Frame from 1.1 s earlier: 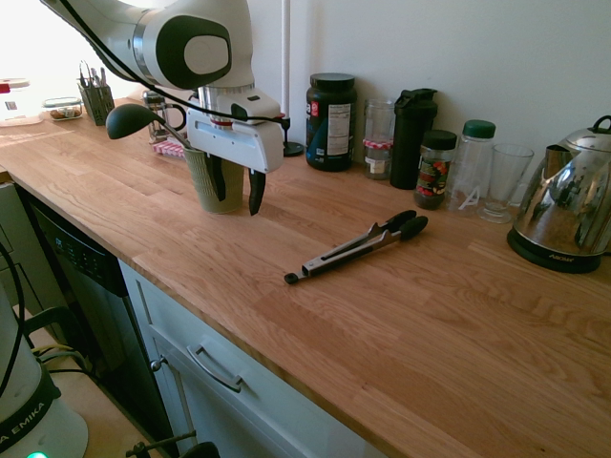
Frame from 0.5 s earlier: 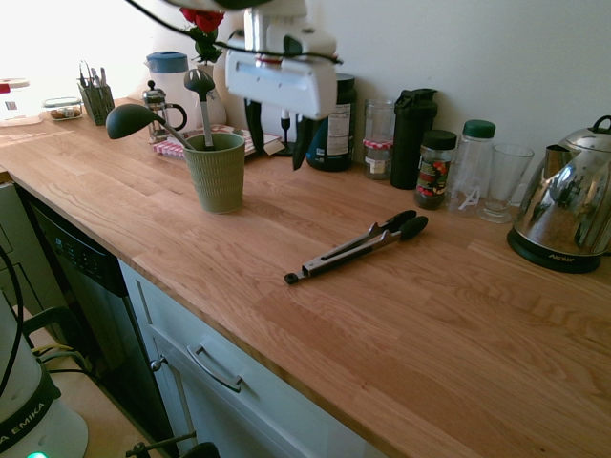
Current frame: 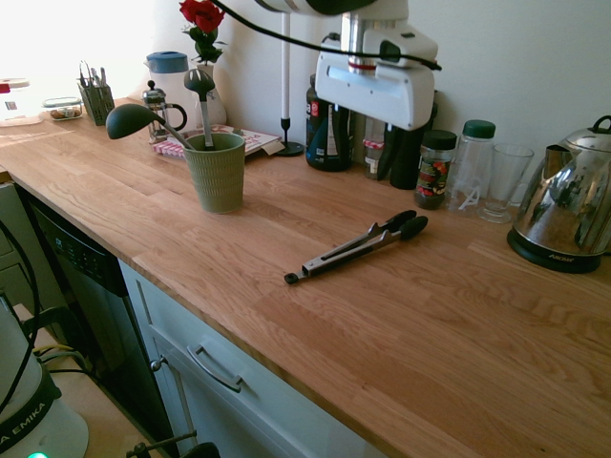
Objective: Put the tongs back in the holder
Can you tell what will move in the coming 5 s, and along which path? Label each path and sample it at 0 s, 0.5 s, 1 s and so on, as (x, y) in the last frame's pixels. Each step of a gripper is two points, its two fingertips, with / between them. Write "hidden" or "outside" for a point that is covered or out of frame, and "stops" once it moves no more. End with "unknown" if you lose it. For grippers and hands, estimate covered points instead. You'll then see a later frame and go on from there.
black and silver tongs: (361, 245) (361, 245) (361, 245) (360, 245) (357, 242) (356, 235) (358, 212) (330, 135) (302, 58) (255, 37) (235, 54)
gripper: (381, 176)/(346, 158) (389, 214)/(355, 195) (383, 230)/(351, 212) (380, 230)/(354, 215) (374, 233)/(358, 224) (366, 229)/(365, 229) (369, 196)/(369, 196) (366, 119)/(366, 119) (302, 12)/(302, 12) (247, 8)/(247, 8) (224, 27)/(224, 27)

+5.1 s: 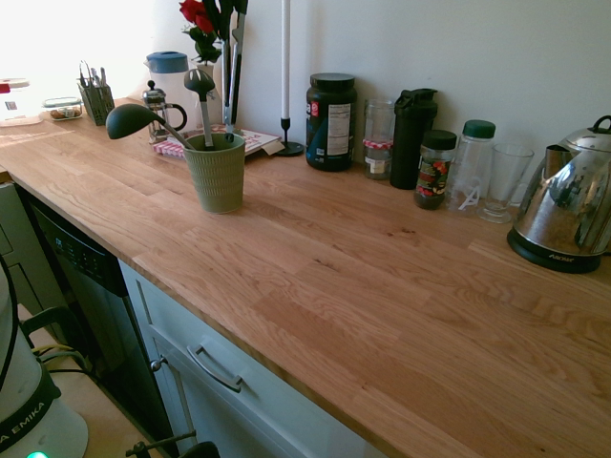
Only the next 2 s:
black and silver tongs: (232, 56) (235, 85) (238, 114) (238, 122) (237, 121)
gripper: (225, 33)/(225, 33) (229, 72)/(229, 72) (239, 103)/(239, 103) (240, 104)/(240, 104) (245, 88)/(231, 85)

